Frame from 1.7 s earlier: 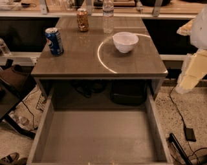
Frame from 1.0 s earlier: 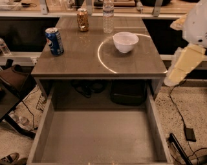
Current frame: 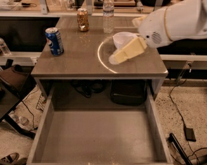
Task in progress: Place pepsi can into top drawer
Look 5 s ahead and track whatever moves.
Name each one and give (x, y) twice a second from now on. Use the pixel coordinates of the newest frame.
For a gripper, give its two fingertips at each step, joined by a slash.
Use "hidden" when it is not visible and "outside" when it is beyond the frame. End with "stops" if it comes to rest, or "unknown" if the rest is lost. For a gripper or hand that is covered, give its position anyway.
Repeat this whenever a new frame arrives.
blue pepsi can: (54, 42) (54, 42) (54, 42) (54, 42) (54, 42) (54, 42) (54, 42) (54, 42) (51, 42) (50, 42) (49, 43)
robot gripper with yellow fingers: (111, 61)/(133, 21) (98, 55)/(124, 18) (85, 49)/(114, 14) (68, 43)/(100, 12) (48, 41)/(78, 13) (41, 42)/(69, 18) (37, 45)/(63, 25) (36, 47)/(59, 30) (38, 44)/(53, 33) (37, 43)/(52, 34) (37, 44)/(51, 34)

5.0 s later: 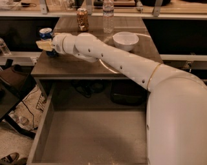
blue pepsi can: (49, 43) (50, 38) (58, 40) (70, 47) (79, 58) (86, 71) (93, 85) (94, 97) (94, 109) (90, 118) (88, 122)
robot gripper with yellow fingers: (37, 44)/(51, 34) (37, 39)/(52, 29) (45, 43)/(60, 31) (56, 50)/(71, 36) (64, 62)/(79, 47) (72, 76)/(86, 61) (79, 89)/(93, 74) (81, 102)/(93, 87) (82, 114)/(92, 99) (81, 125)/(89, 109) (78, 128)/(86, 112)

